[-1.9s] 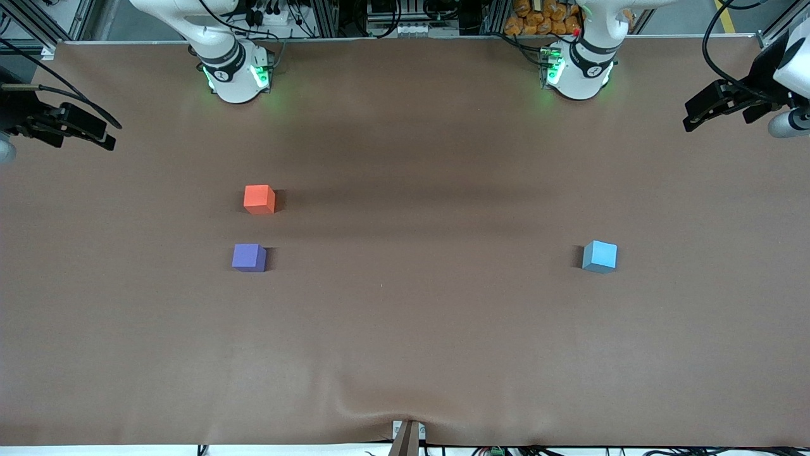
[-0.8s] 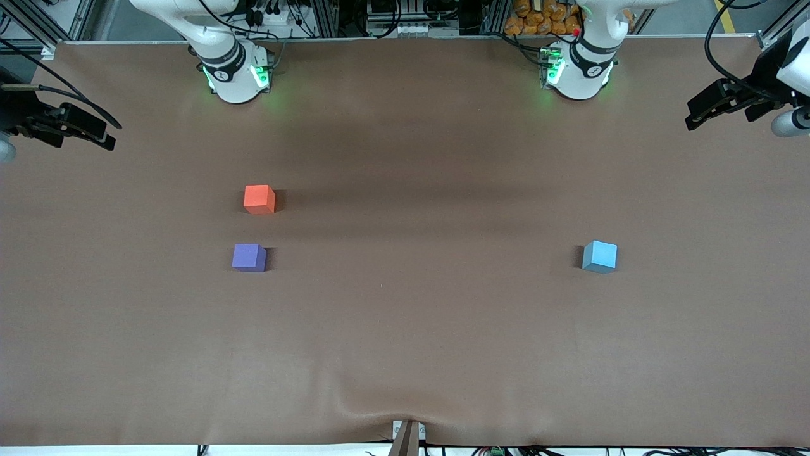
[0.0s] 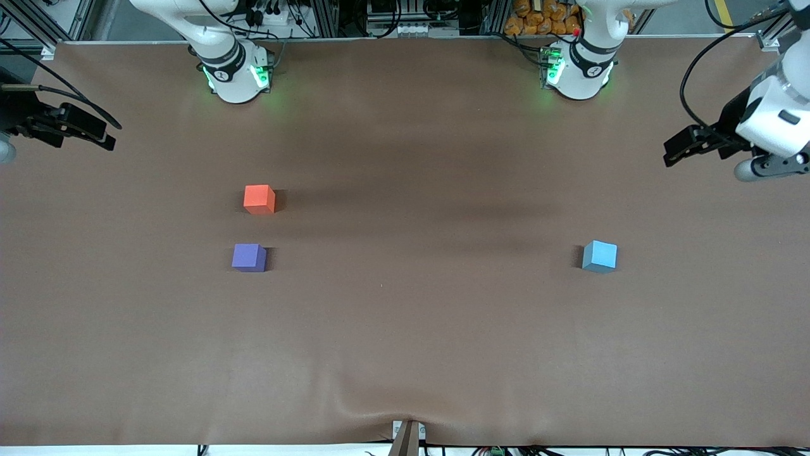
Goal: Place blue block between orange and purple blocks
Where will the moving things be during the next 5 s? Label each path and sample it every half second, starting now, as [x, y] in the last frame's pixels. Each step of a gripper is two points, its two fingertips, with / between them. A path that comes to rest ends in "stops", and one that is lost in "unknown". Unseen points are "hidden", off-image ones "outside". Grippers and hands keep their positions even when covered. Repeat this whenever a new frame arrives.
blue block: [600, 256] [600, 256] [600, 256] [600, 256] [600, 256] [600, 256] [599, 256] [585, 263] [554, 280] hidden hidden
robot's left gripper: [667, 163]/[717, 155] [636, 199]/[681, 194] [616, 233]/[656, 235] [608, 248]/[644, 253] [596, 253]/[631, 258] [591, 251]/[624, 256] [586, 253]/[618, 259] [582, 260]/[602, 265] [537, 275]/[557, 283] [435, 260]/[454, 268] [391, 228]/[410, 234]
robot's right gripper: [65, 143]/[112, 145] [70, 151]/[117, 154] [74, 152]/[120, 155] [81, 159]/[127, 162] [90, 167]/[133, 171] [95, 173]/[138, 178] [98, 168]/[139, 173] [108, 172]/[129, 174] [112, 173]/[124, 174] [94, 171]/[132, 174] [93, 171]/[132, 173]

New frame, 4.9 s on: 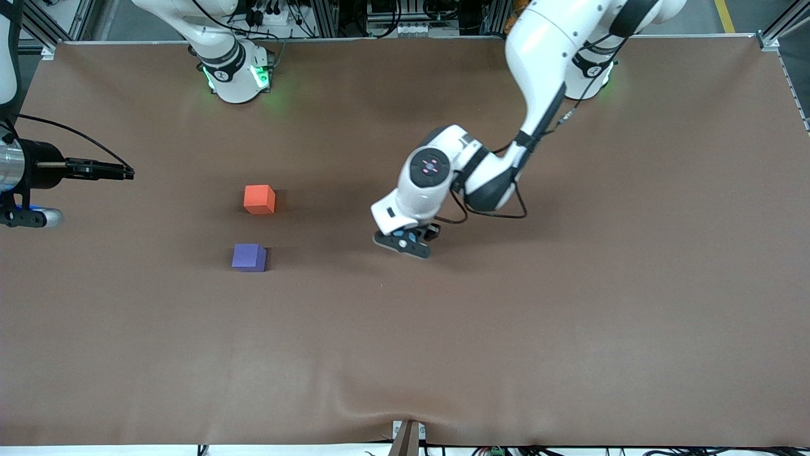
blue block: hidden hidden hidden [391, 222] [391, 222] [391, 222] [391, 222] [375, 219] [340, 214] [289, 208] [256, 209]
robot's left gripper: [394, 231]/[413, 237] [384, 217]/[402, 223] [375, 214]/[409, 223] [478, 218]/[524, 219] [554, 191]/[606, 186] [650, 183]/[703, 174] [712, 185]/[765, 173] [737, 169]/[793, 160] [734, 167]/[789, 161] [713, 161]/[765, 154] [695, 155]/[747, 146]
robot's right gripper: [93, 171]/[132, 173] [94, 170]/[133, 173] [96, 170]/[135, 172] [133, 174]/[169, 180] [219, 188]/[254, 202] [321, 199]/[349, 221] [371, 215]/[396, 236] [376, 215]/[403, 232] [370, 219]/[387, 228] [276, 210]/[297, 213] [244, 215]/[264, 213]

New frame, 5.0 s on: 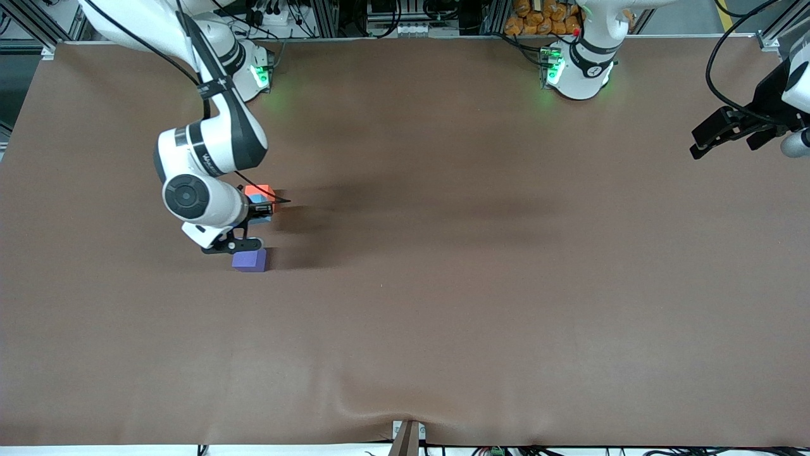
blue block: [256, 209] [248, 218] [252, 220] stops
robot's left gripper: [695, 155]/[747, 146] [685, 153]/[738, 146] [678, 151]/[732, 146] [674, 149]/[728, 145] [673, 148]/[727, 143] [674, 148]/[728, 143] [677, 147]/[730, 142] [684, 148]/[738, 141] [685, 147]/[739, 140] [687, 147]/[741, 140] [696, 147]/[751, 139]
robot's right gripper: [244, 215]/[264, 213] [236, 221]/[255, 220] [240, 223]/[259, 222] [246, 226]/[264, 226] [248, 227]/[266, 228] [247, 228]/[265, 229] [246, 229]/[264, 230] [245, 230]/[263, 231] [238, 228]/[269, 230] [227, 220]/[264, 223] [157, 218]/[201, 220]

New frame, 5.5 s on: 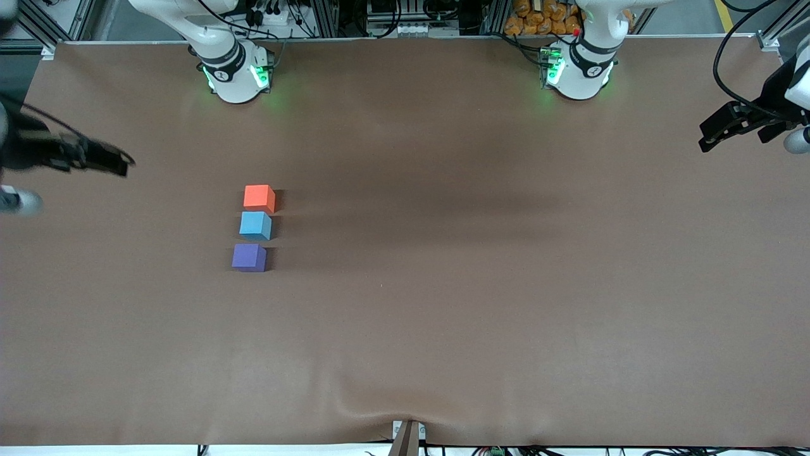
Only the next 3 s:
robot's right gripper: [73, 166]/[124, 170] [77, 147]/[127, 151] [66, 141]/[116, 145] [41, 144]/[92, 142] [43, 144]/[95, 142] [46, 145]/[97, 142] [56, 149]/[108, 145]

